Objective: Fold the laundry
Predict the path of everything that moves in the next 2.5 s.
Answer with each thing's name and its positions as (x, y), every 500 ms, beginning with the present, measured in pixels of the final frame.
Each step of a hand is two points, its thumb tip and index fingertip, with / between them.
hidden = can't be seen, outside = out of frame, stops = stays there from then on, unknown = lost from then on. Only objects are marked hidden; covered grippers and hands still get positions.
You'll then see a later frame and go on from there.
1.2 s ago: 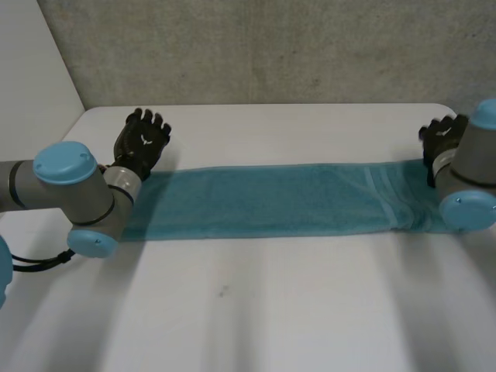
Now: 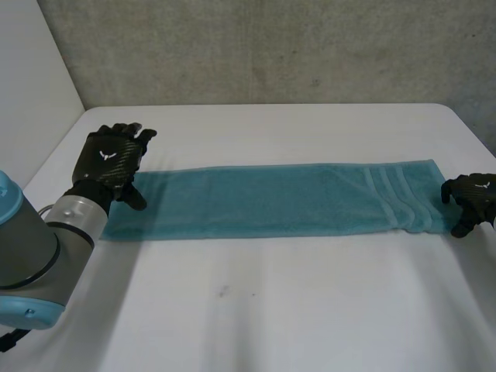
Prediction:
teal towel: (282, 201) (309, 205) (319, 212) (270, 212) (258, 211) (246, 209)
left hand: (143, 206)/(154, 133) (145, 210)/(157, 137) (142, 209)/(153, 136) (140, 205)/(150, 131) (144, 200)/(155, 125) (148, 195)/(159, 118)
right hand: (455, 233)/(446, 201) (453, 224)/(448, 204) outside (218, 175)/(201, 157) (228, 175)/(211, 157) (238, 175)/(222, 158)

